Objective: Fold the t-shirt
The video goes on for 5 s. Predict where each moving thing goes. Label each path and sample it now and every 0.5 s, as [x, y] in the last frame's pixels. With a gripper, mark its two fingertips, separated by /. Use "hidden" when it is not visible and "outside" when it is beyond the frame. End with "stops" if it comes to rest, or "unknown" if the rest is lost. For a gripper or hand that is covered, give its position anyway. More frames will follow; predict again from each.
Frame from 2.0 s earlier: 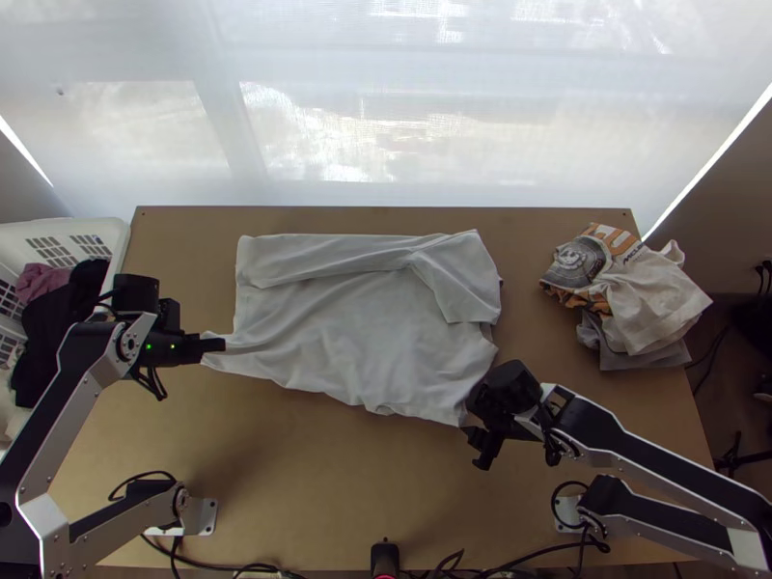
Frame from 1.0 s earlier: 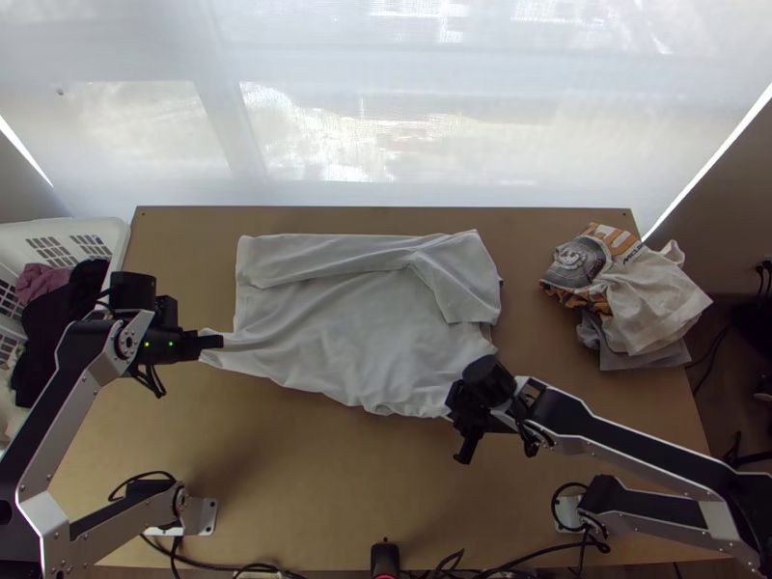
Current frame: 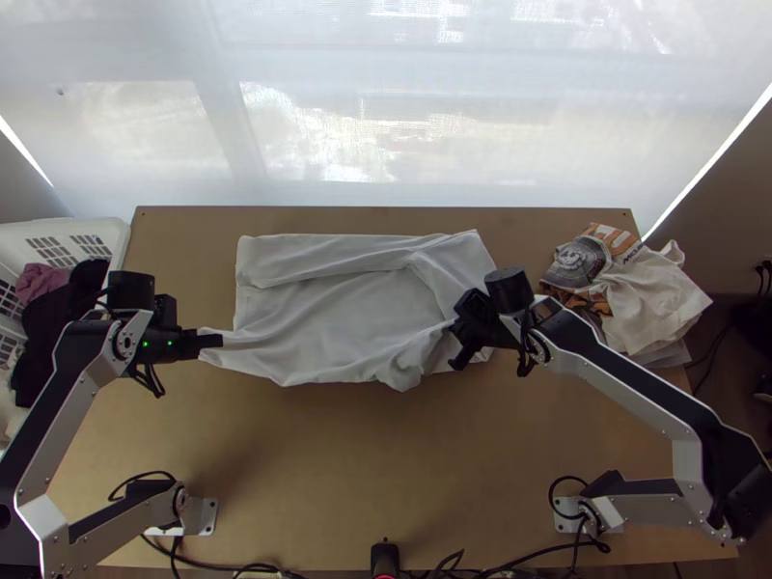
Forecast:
robot's left gripper: [200, 348]/[200, 348] [202, 349]/[202, 349] [205, 347]/[205, 347] [207, 347]/[207, 347] [206, 346]/[206, 346] [204, 346]/[204, 346] [204, 346]/[204, 346] [202, 345]/[202, 345] [201, 350]/[201, 350] [199, 362]/[199, 362] [199, 365]/[199, 365]
robot's right gripper: [445, 325]/[446, 324] [436, 312]/[442, 305] [436, 310]/[467, 284] [422, 383]/[446, 348] [406, 397]/[425, 365] [398, 375]/[409, 359] [409, 354]/[409, 354] [441, 337]/[441, 337] [447, 412]/[447, 412] [420, 429]/[431, 396] [447, 448]/[461, 403]

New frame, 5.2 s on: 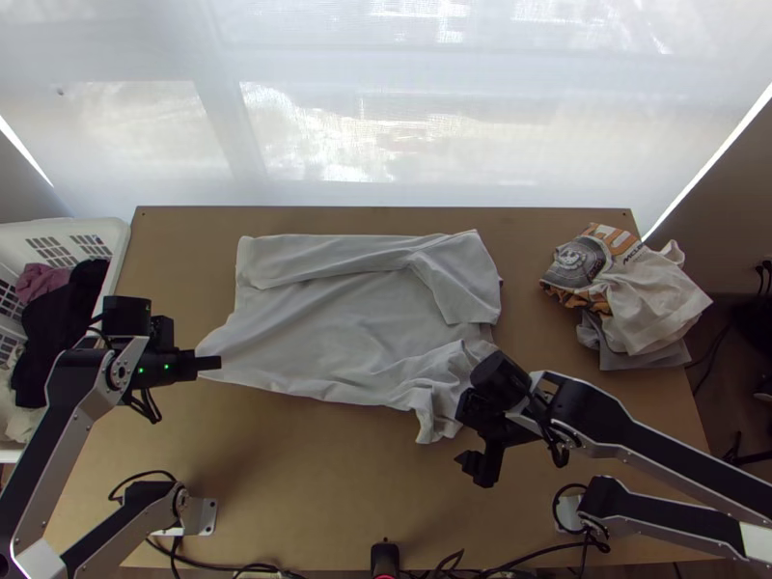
robot's left gripper: [199, 367]/[199, 367] [197, 372]/[197, 372] [197, 373]/[197, 373] [195, 372]/[195, 372] [193, 371]/[193, 371] [188, 365]/[188, 365] [183, 382]/[183, 382] [180, 388]/[180, 388] [182, 365]/[182, 365] [187, 317]/[187, 317] [195, 281]/[195, 281]
robot's right gripper: [451, 465]/[463, 420] [424, 468]/[434, 424] [403, 454]/[413, 417] [412, 426]/[412, 425] [448, 405]/[448, 405] [479, 386]/[479, 385] [510, 408]/[510, 407] [525, 411]/[525, 411] [505, 383]/[505, 382] [490, 309]/[490, 309] [483, 259]/[483, 258]

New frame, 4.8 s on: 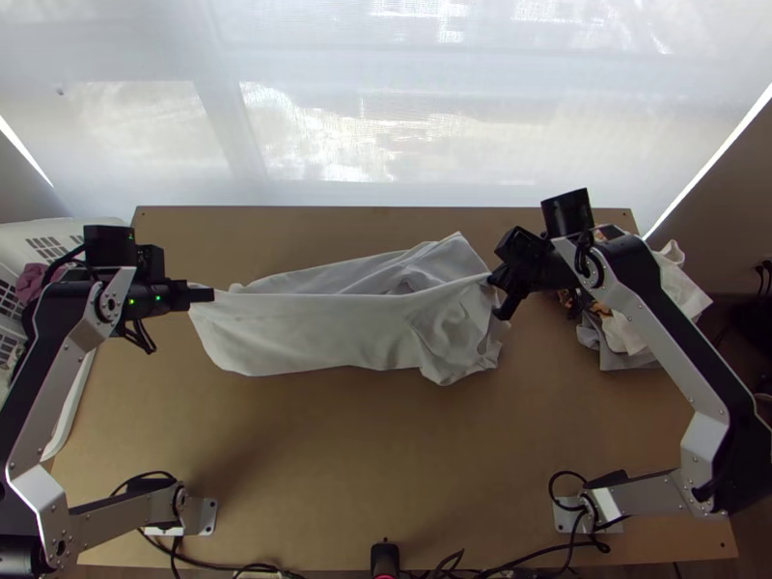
robot's left gripper: [192, 294]/[192, 294] [202, 266]/[202, 266] [216, 261]/[216, 261] [233, 269]/[234, 269] [220, 266]/[247, 266] [206, 291]/[241, 290] [221, 297]/[255, 296] [227, 306]/[261, 306] [236, 310]/[265, 310] [253, 305]/[254, 305] [249, 301]/[253, 301]
robot's right gripper: [485, 277]/[485, 277] [477, 244]/[477, 244] [475, 241]/[476, 241] [476, 256]/[477, 256] [467, 255]/[491, 232] [438, 260]/[462, 229] [419, 307]/[439, 276] [417, 321]/[436, 292] stops

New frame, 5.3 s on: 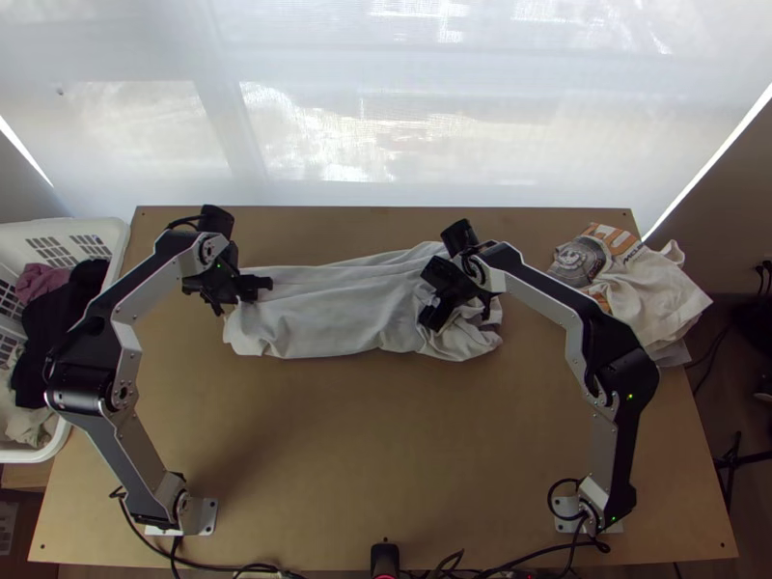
light grey shirt: [368, 305] [368, 305] [368, 305] [370, 305] [373, 302] [382, 296] [395, 289] [408, 286] [420, 287] [430, 288] [433, 292]
robot's left gripper: [236, 303]/[252, 302] [232, 302]/[249, 301] [237, 306]/[254, 306] [258, 308]/[260, 308] [269, 274]/[270, 274] [291, 247]/[292, 247] [334, 224]/[335, 224] [366, 222]/[368, 222] [403, 219]/[404, 219] [445, 232]/[446, 232] [471, 249]/[472, 249]
robot's right gripper: [417, 322]/[437, 294] [418, 323]/[437, 294] [418, 322]/[437, 294] [419, 321]/[439, 293] [418, 321]/[438, 292] [416, 323]/[436, 293] [418, 321]/[439, 292] [433, 285]/[460, 253] [474, 257]/[510, 224] [507, 273]/[548, 240] [522, 294]/[564, 260]

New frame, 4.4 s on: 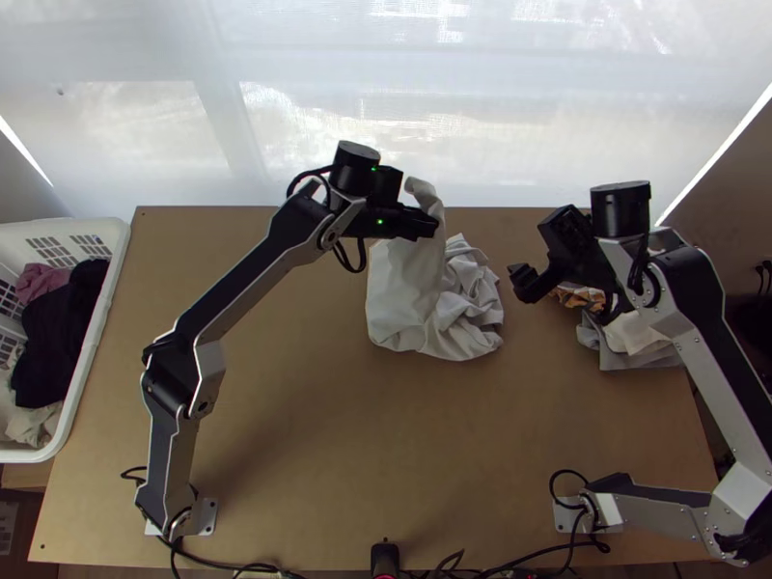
light grey shirt: [429, 287] [432, 291] [433, 294] [434, 297] [434, 300] [434, 300] [434, 300] [437, 299] stops
robot's left gripper: [440, 227]/[441, 228] [467, 245]/[468, 246] [469, 254]/[491, 260] [434, 237]/[467, 244] [348, 254]/[383, 266] [327, 270]/[362, 285] [342, 269]/[376, 286] [347, 268]/[381, 286] [349, 269]/[383, 288] [345, 272]/[380, 291] [339, 272]/[373, 292]
robot's right gripper: [503, 268]/[543, 235] [519, 289]/[561, 256] [528, 306]/[571, 273] [514, 308]/[554, 272] [430, 277]/[457, 241] [398, 267]/[421, 239] [422, 269]/[448, 242] [456, 305]/[484, 277] [502, 326]/[534, 300] [467, 292]/[499, 266] [478, 312]/[508, 288]

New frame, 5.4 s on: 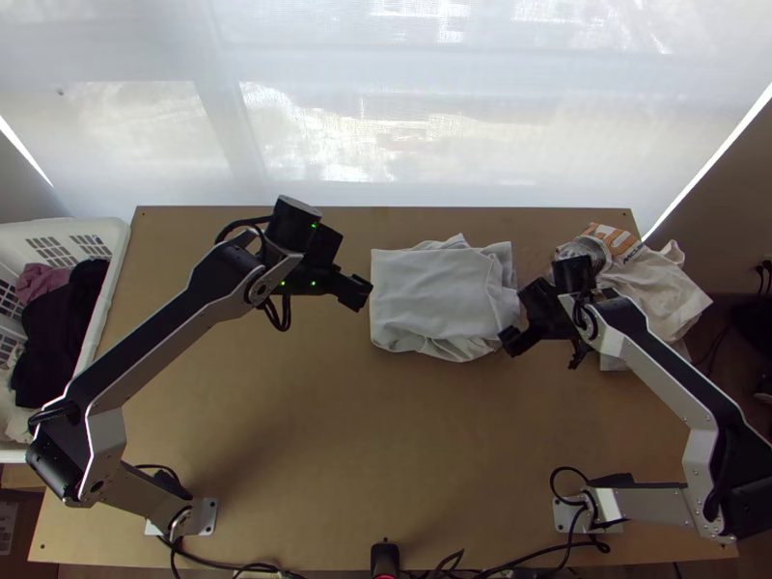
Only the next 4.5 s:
light grey shirt: [443, 298] [443, 298] [443, 298] [443, 298] [443, 298] [443, 298] [448, 292] [453, 286] [466, 258] [553, 201]
robot's left gripper: [341, 273]/[375, 293] [339, 275]/[374, 296] [334, 277]/[369, 298] [329, 276]/[364, 296] [327, 275]/[362, 295] [326, 275]/[361, 295] [325, 275]/[360, 295] [323, 276]/[359, 296] [323, 274]/[359, 294] [315, 278]/[351, 299]
robot's right gripper: [496, 335]/[528, 311] [483, 323]/[516, 295] [437, 355]/[458, 314] [427, 373]/[440, 330] [422, 372]/[432, 332] [423, 357]/[431, 320] [426, 328]/[436, 295] [441, 298]/[443, 294] [462, 233]/[466, 229] [551, 168]/[557, 165]

